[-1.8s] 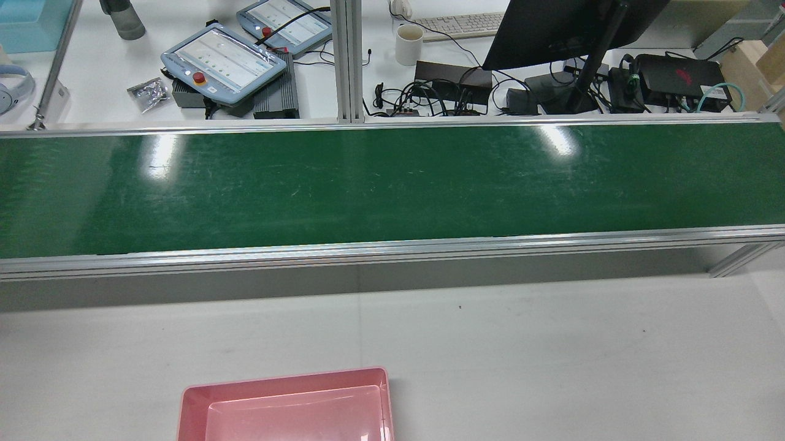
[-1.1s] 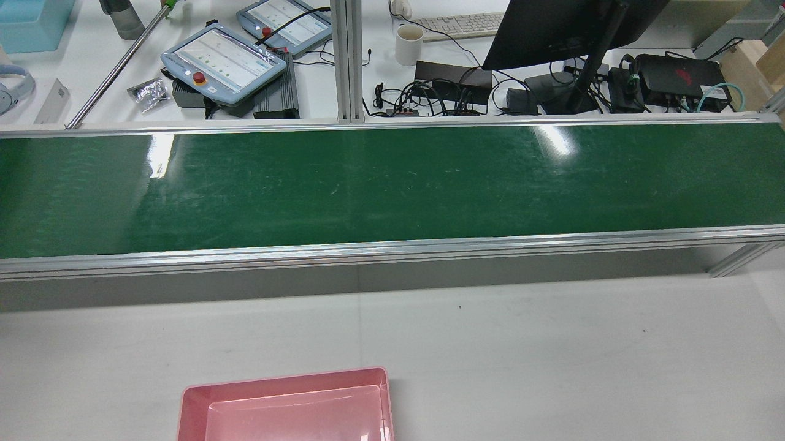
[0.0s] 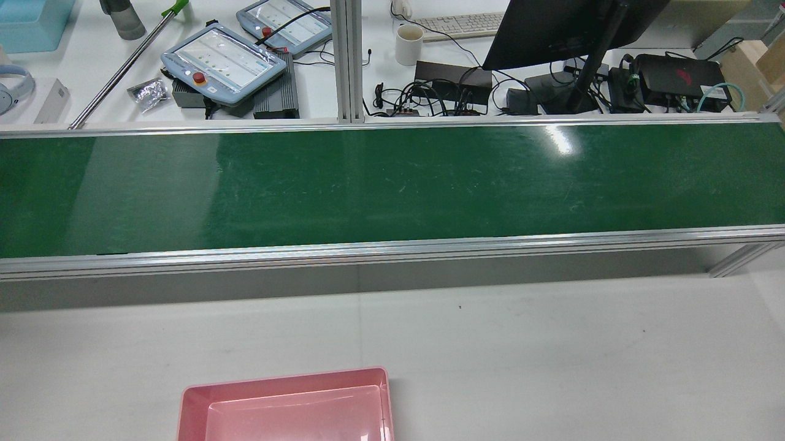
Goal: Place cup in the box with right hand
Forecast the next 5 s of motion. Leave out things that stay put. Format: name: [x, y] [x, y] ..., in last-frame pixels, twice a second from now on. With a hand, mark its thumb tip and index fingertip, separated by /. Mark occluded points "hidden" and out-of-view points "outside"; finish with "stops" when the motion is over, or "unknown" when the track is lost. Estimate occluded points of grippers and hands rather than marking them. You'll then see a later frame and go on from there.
blue plastic cup: hidden [0, 172] [20, 166] [44, 162] [76, 161] [109, 160] [145, 159] [179, 157] [213, 156] [247, 155] [280, 154]
right robot hand: outside outside outside [576, 156]/[549, 106] [545, 151]/[527, 111] [514, 147]/[505, 115] [510, 137]/[501, 102] [536, 129]/[522, 96] [586, 121]/[567, 84] [614, 123]/[593, 77] [602, 137]/[583, 89]

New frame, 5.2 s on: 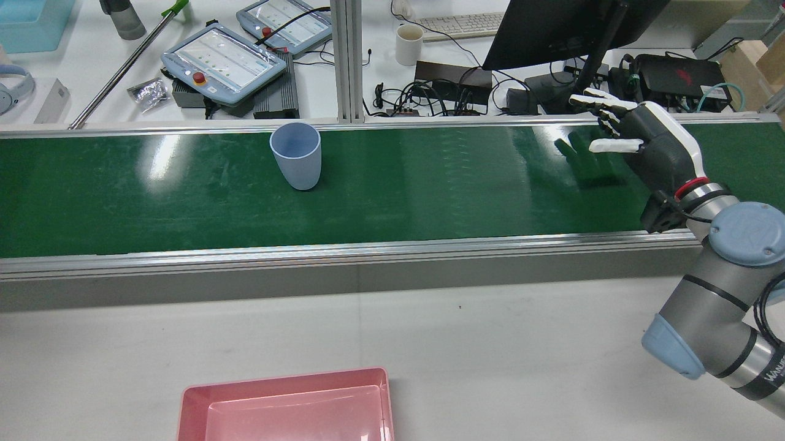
blue plastic cup: [297, 153] [330, 153] [363, 152] [397, 152] [429, 151] [460, 149] [492, 148] [519, 148] [548, 147] [573, 146] [594, 139]
right robot hand: [591, 147]/[572, 99] [587, 149]/[568, 103] [587, 148]/[568, 102] [580, 152]/[561, 105] [577, 157]/[558, 109] [572, 159]/[554, 110] [569, 160]/[552, 110] [564, 168]/[547, 118] [567, 168]/[549, 118] [579, 164]/[563, 116] [589, 154]/[575, 109]

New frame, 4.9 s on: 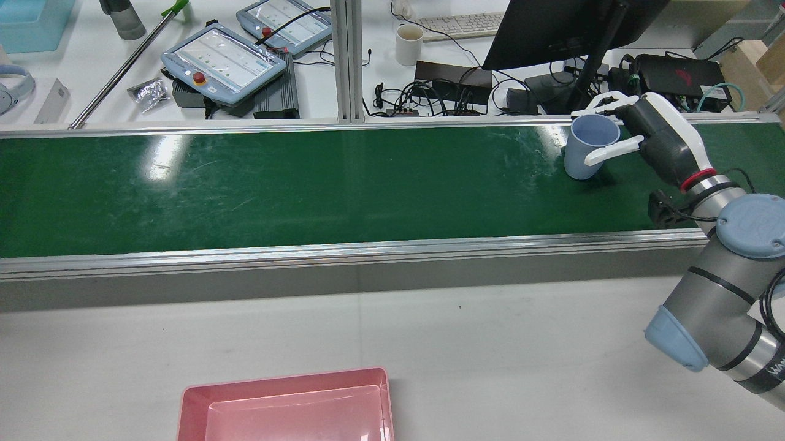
blue plastic cup: [591, 145] [603, 123] [586, 123] [510, 184] [420, 289] [351, 374] [342, 407] [321, 440] hidden hidden hidden
right robot hand: [587, 160]/[573, 115] [595, 134]/[583, 91] [577, 137]/[561, 85] [500, 216]/[473, 146] [410, 340]/[386, 254] [341, 429]/[323, 341] [334, 428]/[307, 371] [325, 390]/[305, 377] [385, 352]/[351, 336] [531, 288]/[470, 228] [602, 186]/[550, 158]

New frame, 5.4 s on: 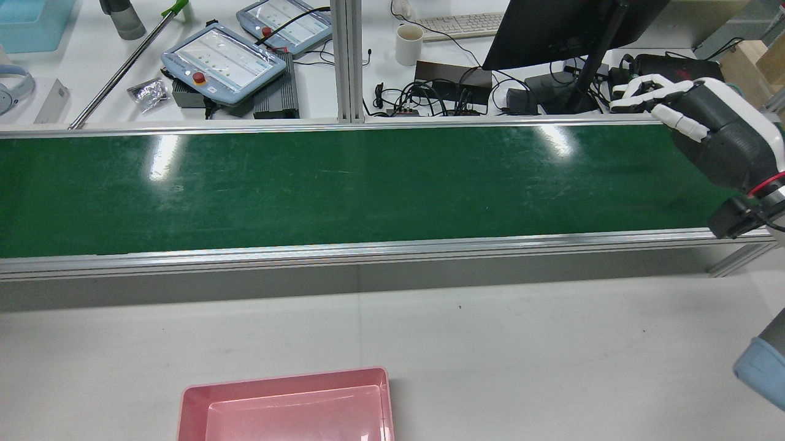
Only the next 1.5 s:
right robot hand: [655, 110]/[611, 105] [744, 69]/[707, 62] [784, 64]/[763, 51] outside

